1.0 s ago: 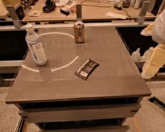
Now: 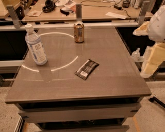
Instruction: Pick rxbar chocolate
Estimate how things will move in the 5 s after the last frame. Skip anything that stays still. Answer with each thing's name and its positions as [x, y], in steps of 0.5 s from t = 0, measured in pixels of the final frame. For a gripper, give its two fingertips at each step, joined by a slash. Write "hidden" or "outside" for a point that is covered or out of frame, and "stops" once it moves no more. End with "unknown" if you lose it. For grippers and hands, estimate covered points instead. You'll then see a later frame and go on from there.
robot gripper: [133, 34]/[143, 77] [123, 36]/[140, 77] [114, 37]/[135, 77] [104, 37]/[128, 74] [95, 38]/[121, 71] [93, 38]/[119, 70] [84, 40]/[113, 67] [77, 43]/[107, 65] [76, 48]/[104, 68] [75, 52]/[103, 71] [73, 54]/[102, 72]

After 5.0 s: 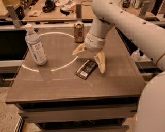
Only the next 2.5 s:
black rxbar chocolate bar: [87, 69] [87, 69] [87, 70] [88, 70] [88, 68] [90, 60]
robot gripper: [73, 54]/[102, 72] [80, 60]/[98, 72] [85, 63]/[96, 71] [87, 63]/[96, 70] [88, 61]/[96, 68] [90, 53]/[98, 62]

